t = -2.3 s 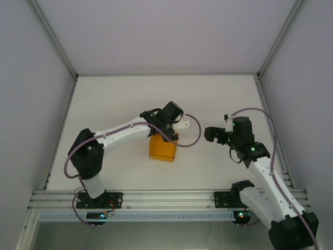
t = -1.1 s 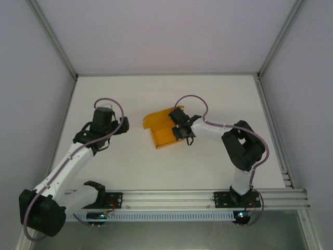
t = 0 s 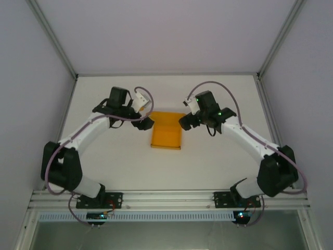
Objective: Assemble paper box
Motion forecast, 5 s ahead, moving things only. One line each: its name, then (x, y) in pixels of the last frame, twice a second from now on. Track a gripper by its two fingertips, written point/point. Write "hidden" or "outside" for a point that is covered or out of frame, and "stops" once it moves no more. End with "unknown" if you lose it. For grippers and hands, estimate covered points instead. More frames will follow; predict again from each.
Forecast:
orange paper box: (167, 130) (167, 128) (168, 128) (167, 127) (167, 125) (167, 123) (166, 125) (164, 131) (162, 134) (161, 135) (162, 137)
robot's left gripper: (143, 108)/(154, 120) (152, 114)/(154, 116) (152, 116)/(153, 118) (151, 116)/(152, 116) (159, 112)/(159, 112) (158, 110)/(160, 110) (156, 119)/(158, 119) (151, 124)/(158, 125) (137, 119)/(156, 119) (138, 123)/(150, 118) (147, 131)/(153, 128)
robot's right gripper: (181, 120)/(195, 110) (184, 118)/(188, 115) (183, 119)/(186, 115) (182, 118)/(182, 118) (184, 113)/(184, 113) (181, 116)/(181, 116) (180, 121)/(180, 121) (178, 127)/(178, 127) (176, 129)/(176, 129) (175, 130)/(175, 130) (173, 138)/(177, 137)

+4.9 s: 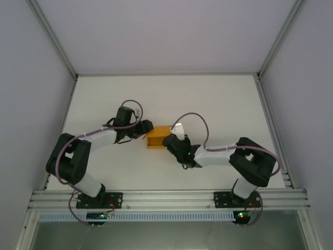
orange paper box: (161, 137) (163, 136) (165, 137) (166, 136) (165, 135) (165, 132) (173, 127) (183, 123) (184, 128) (185, 128) (178, 126)
robot's left gripper: (146, 130)/(153, 126) (149, 132)/(154, 129) (151, 131)/(155, 130) (153, 128)/(154, 127) (152, 128)/(152, 127) (150, 128)/(152, 127) (153, 110)/(166, 120) (162, 125)/(170, 143) (167, 122)/(174, 138) (170, 126)/(174, 135) (164, 121)/(167, 129)
robot's right gripper: (174, 135)/(176, 134) (173, 145)/(183, 142) (175, 149)/(193, 144) (183, 135)/(200, 135) (173, 124)/(186, 127) (167, 125)/(172, 128) (180, 117)/(183, 122) (192, 115)/(194, 121) (192, 119)/(194, 126) (191, 120)/(194, 127) (198, 108)/(207, 121)

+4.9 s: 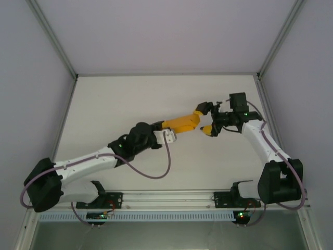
orange paper box: (180, 124) (171, 133) (170, 136) stops
robot's left gripper: (167, 123)/(170, 131) (157, 131)/(159, 138) (159, 134)/(160, 141) (160, 134)/(161, 141) (160, 134)/(161, 141) (160, 132)/(161, 140) (160, 132)/(162, 140) (160, 130)/(163, 141) (153, 119)/(163, 135) (145, 127)/(153, 133) (152, 129)/(154, 130)
robot's right gripper: (194, 112)/(200, 126) (209, 106)/(224, 107) (185, 124)/(193, 118) (183, 127)/(185, 125) (183, 125)/(183, 125) (183, 125)/(183, 125) (184, 123)/(184, 123) (183, 124)/(183, 124) (184, 126)/(184, 126) stops

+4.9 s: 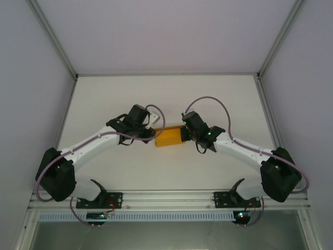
orange paper box: (170, 136) (169, 135) (169, 135) (170, 137) (173, 138) (176, 140) (177, 141) (176, 141) stops
robot's left gripper: (150, 129)/(153, 132) (153, 129)/(153, 129) (155, 129)/(155, 129) (156, 132)/(156, 132) (157, 132)/(157, 132) (162, 133)/(162, 133) (160, 133)/(163, 135) (155, 131)/(171, 140) (154, 131)/(166, 132) (162, 134)/(163, 134) (161, 132)/(161, 132)
robot's right gripper: (184, 128)/(184, 128) (183, 130)/(183, 130) (183, 130)/(183, 130) (184, 131)/(184, 131) (182, 134)/(187, 133) (183, 129)/(197, 127) (192, 131)/(202, 133) (192, 132)/(201, 134) (191, 132)/(197, 132) (189, 132)/(194, 131) (189, 131)/(189, 131)

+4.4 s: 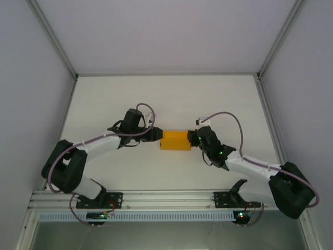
orange paper box: (175, 141) (174, 141) (173, 141) (173, 141) (173, 141) (173, 141) hidden (172, 133) (173, 133) (175, 134) (174, 137)
robot's left gripper: (161, 135)/(164, 134) (161, 132)/(161, 132) (160, 133)/(163, 133) (153, 125)/(169, 127) (140, 125)/(156, 127) (124, 135)/(142, 135) (120, 137)/(137, 136) (121, 138)/(138, 137) (152, 142)/(166, 143) (163, 137)/(176, 137) (159, 136)/(170, 135)
robot's right gripper: (189, 132)/(194, 131) (188, 130)/(189, 130) (188, 132)/(190, 132) (190, 129)/(203, 129) (173, 139)/(183, 123) (175, 140)/(177, 130) (175, 134)/(177, 123) (172, 150)/(175, 131) (174, 118)/(184, 108) (171, 125)/(178, 121) (174, 132)/(179, 130)

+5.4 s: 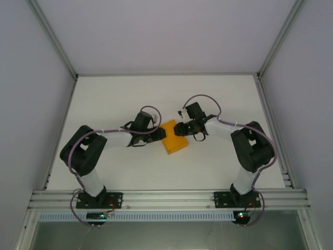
robot's left gripper: (162, 135)/(166, 134) (164, 131)/(165, 131) (159, 134)/(167, 132) (152, 137)/(166, 133) (158, 144)/(166, 142) (166, 141)/(167, 140) (166, 140)/(168, 139) (157, 137)/(171, 135) (109, 113)/(127, 108) (87, 123)/(105, 117) (91, 122)/(109, 119)
robot's right gripper: (174, 131)/(178, 130) (174, 129)/(179, 128) (172, 128)/(176, 128) (170, 129)/(175, 128) (170, 129)/(175, 128) (172, 127)/(177, 126) (173, 126)/(178, 125) (167, 116)/(176, 113) (195, 111)/(212, 107) (220, 129)/(238, 130) (219, 118)/(236, 118)

